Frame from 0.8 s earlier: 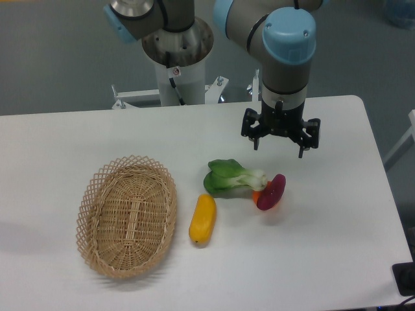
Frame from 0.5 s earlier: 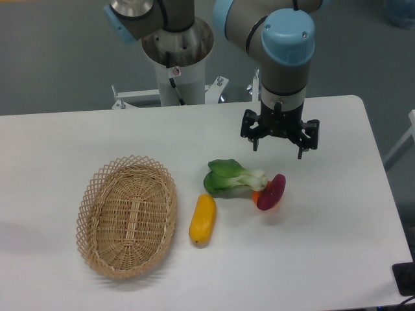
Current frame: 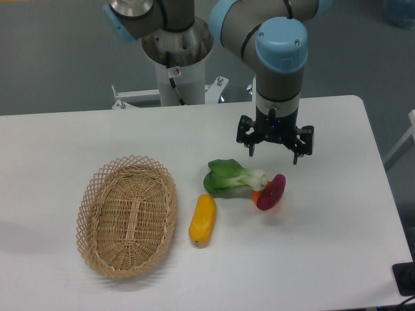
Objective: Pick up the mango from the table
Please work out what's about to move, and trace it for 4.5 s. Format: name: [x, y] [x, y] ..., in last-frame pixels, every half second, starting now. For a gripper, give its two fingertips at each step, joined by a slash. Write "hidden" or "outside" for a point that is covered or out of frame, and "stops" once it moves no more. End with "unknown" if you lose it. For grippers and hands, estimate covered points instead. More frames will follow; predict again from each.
yellow mango: [203, 218] [203, 218] [203, 218] [203, 218] [203, 218] [203, 218] [203, 218] [204, 221] [216, 227] [231, 235]
gripper: [294, 160]/[254, 152] [283, 177]/[244, 173] [264, 201]/[227, 195] [245, 205]/[213, 191] [236, 205]/[205, 192] [226, 210]/[195, 197] [224, 218]/[193, 205] [216, 217]/[202, 212] [219, 221]/[208, 217] [245, 237]/[230, 234]

